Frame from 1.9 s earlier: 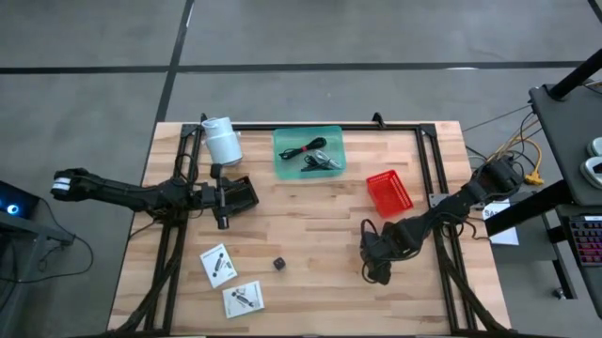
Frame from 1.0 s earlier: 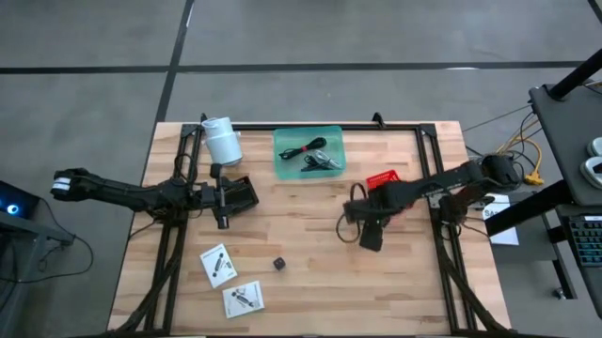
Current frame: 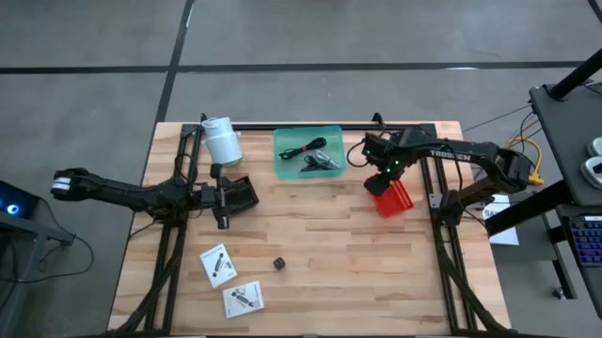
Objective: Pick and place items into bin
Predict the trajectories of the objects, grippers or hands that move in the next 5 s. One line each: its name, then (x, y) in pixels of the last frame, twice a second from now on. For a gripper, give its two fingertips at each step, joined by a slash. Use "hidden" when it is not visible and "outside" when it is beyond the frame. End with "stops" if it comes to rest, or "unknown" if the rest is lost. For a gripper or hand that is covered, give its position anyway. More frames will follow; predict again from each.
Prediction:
robot's left gripper: (250, 185)/(251, 198) (250, 185)/(251, 198) (250, 185)/(251, 198) (250, 186)/(251, 198) (254, 189)/(255, 201) (260, 192)/(261, 204) (283, 205)/(281, 221) (286, 234)/(290, 248) (280, 246)/(289, 259) (273, 252)/(282, 266) (271, 254)/(281, 268)
robot's right gripper: (380, 186)/(385, 182) (384, 190)/(391, 183) (367, 185)/(373, 177) (329, 212)/(330, 200) (310, 231)/(307, 217) (336, 215)/(335, 203) (349, 202)/(349, 191) (346, 204)/(346, 193) stops

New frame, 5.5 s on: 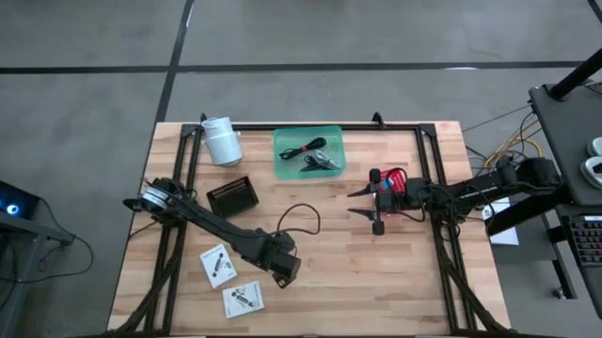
black cube: hidden hidden hidden hidden hidden hidden (311, 220) (312, 216) (313, 208) (314, 199) (315, 199)
robot's left gripper: (274, 255)/(284, 268) (274, 254)/(283, 268) (275, 255)/(282, 267) (277, 259)/(280, 266) (301, 243)/(303, 251) (314, 224)/(315, 233) (311, 216)/(312, 225) (312, 211)/(312, 220) (314, 200)/(315, 209) (314, 193)/(316, 201) (315, 194)/(316, 202)
robot's right gripper: (346, 208)/(345, 197) (346, 208)/(345, 198) (346, 209)/(345, 198) (346, 208)/(345, 198) (346, 208)/(345, 197) (348, 226)/(347, 218) (328, 231)/(327, 225) (319, 232)/(319, 221) (316, 213)/(317, 202) (314, 199)/(316, 188) (311, 208)/(312, 198)

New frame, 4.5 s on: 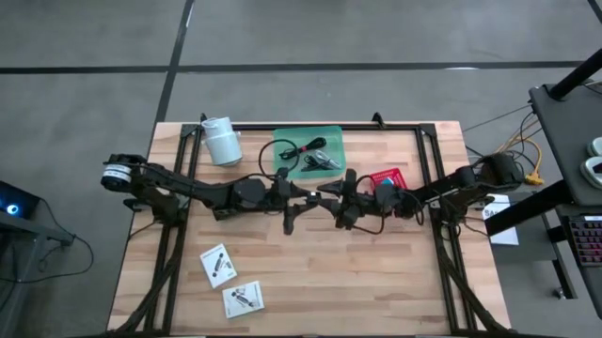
robot's left gripper: (314, 193)/(316, 201) (315, 194)/(316, 202) (315, 195)/(316, 203) (316, 195)/(317, 203) (316, 194)/(317, 202) (315, 192)/(317, 200) (314, 190)/(317, 202) (302, 186)/(304, 203) (292, 181)/(295, 198) (290, 174)/(295, 191) (290, 173)/(294, 190)
robot's right gripper: (314, 199)/(316, 188) (311, 208)/(312, 198) (310, 204)/(310, 194) (310, 202)/(310, 193) (310, 203)/(310, 194) (310, 202)/(310, 193) (310, 199)/(311, 192) (320, 176)/(323, 169) (355, 156)/(361, 151) (369, 163)/(376, 157) (377, 180)/(383, 175)

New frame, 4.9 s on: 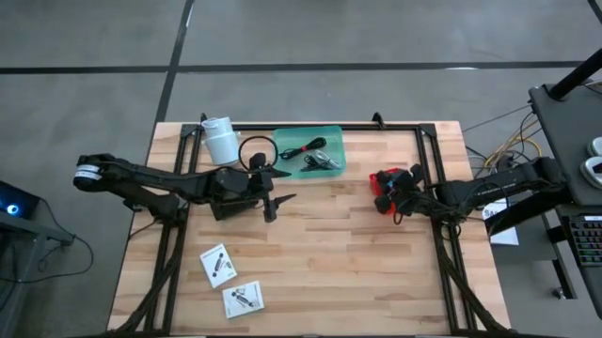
robot's left gripper: (290, 173)/(294, 191) (290, 172)/(294, 190) (290, 172)/(294, 189) (290, 172)/(294, 189) (277, 189)/(282, 204) (242, 224)/(255, 228) (235, 246)/(251, 246) (236, 274)/(253, 273) (234, 266)/(251, 263) (229, 268)/(245, 265) (229, 268)/(246, 265)
robot's right gripper: (377, 180)/(383, 175) (381, 189)/(387, 184) (382, 194)/(389, 189) (376, 185)/(384, 178) (364, 174)/(371, 165) (362, 170)/(368, 162) (359, 173)/(365, 164) stops

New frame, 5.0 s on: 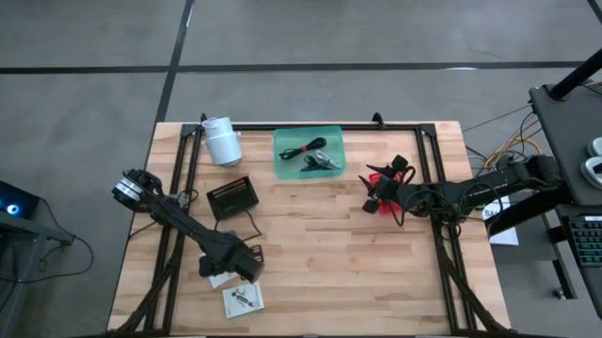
white product box: (218, 266) (220, 262) (220, 261) (232, 259) (241, 258) hidden (238, 209) (233, 202) (228, 195) (230, 197) (233, 202)
robot's left gripper: (229, 268)/(245, 265) (232, 263)/(248, 259) (233, 264)/(242, 263) (240, 264)/(241, 264) (254, 268)/(254, 268) (252, 246)/(252, 246) (238, 217)/(238, 217) (231, 204)/(231, 204) (227, 205)/(227, 205) (231, 205)/(232, 206) (234, 208)/(236, 213)

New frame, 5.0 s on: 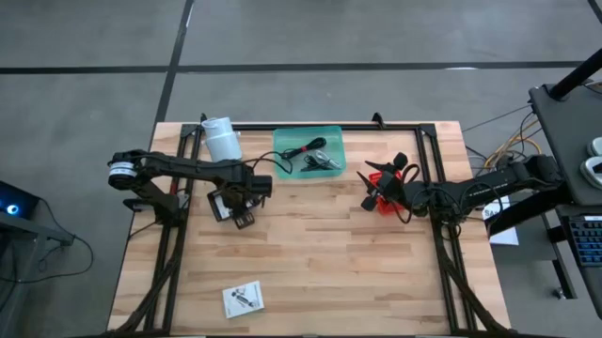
robot's left gripper: (234, 208)/(236, 213) (236, 218)/(239, 223) (245, 243)/(248, 248) (249, 271)/(253, 275) (232, 279)/(237, 284) (243, 272)/(248, 277) (245, 283)/(250, 288) (243, 287)/(247, 295) (242, 284)/(246, 292) (240, 285)/(243, 294) (241, 289)/(241, 292)

